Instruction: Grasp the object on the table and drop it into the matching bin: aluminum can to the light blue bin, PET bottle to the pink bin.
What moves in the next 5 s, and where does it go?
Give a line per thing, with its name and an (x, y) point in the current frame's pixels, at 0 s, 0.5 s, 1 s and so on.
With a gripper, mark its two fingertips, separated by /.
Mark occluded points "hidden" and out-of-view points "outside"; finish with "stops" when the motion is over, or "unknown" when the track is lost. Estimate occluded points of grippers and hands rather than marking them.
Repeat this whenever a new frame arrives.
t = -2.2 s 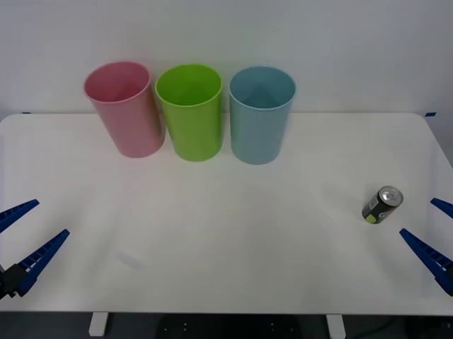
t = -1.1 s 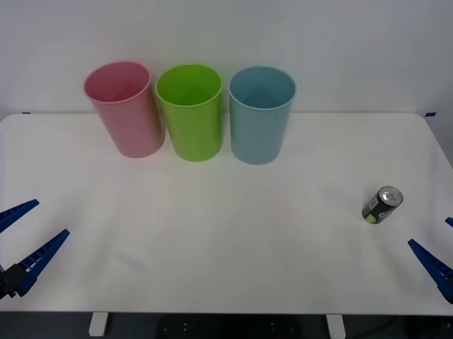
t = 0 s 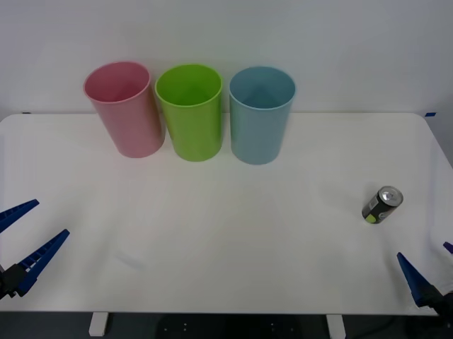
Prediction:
black aluminum can: (382, 205) (382, 205) (382, 205) (382, 205) (382, 205) (382, 205) (382, 205) (381, 204) (380, 198) (378, 187) (376, 167)
robot's right gripper: (404, 255)/(446, 246) (387, 245)/(428, 238) (374, 233)/(413, 227) (366, 221)/(404, 215) (362, 210)/(400, 205) (356, 200)/(395, 196) (361, 198)/(388, 196) (373, 197)/(376, 197) (372, 192)/(375, 192) (368, 178)/(371, 178) (363, 158)/(366, 158)

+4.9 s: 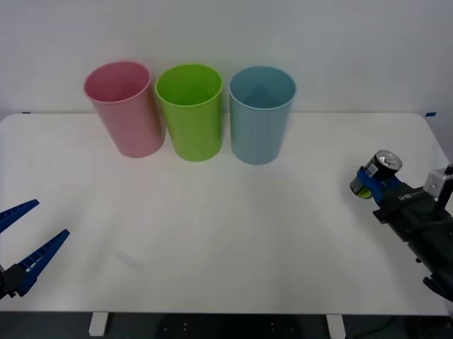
black aluminum can: (376, 174) (376, 145) (374, 105) (344, 84) (314, 64) (290, 54) (271, 53) hidden hidden hidden hidden
robot's right gripper: (364, 166)/(367, 165) (362, 136)/(365, 135) (358, 97)/(360, 95) (330, 74)/(332, 72) (298, 59)/(300, 57) (276, 49)/(278, 48) (259, 48)/(262, 47) (255, 47)/(259, 46) (241, 50)/(272, 39) (253, 57)/(288, 44) (277, 80)/(311, 63)

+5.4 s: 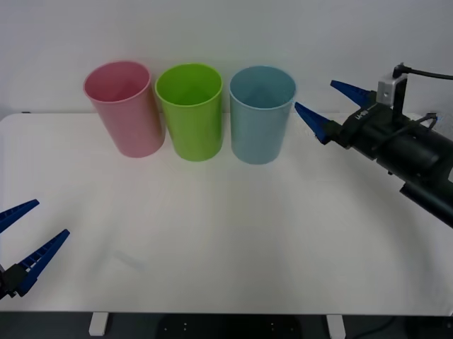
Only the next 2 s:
robot's right gripper: (299, 104)/(331, 84) (330, 146)/(361, 117) (352, 191)/(380, 155) (360, 217)/(387, 180) (356, 231)/(381, 194)

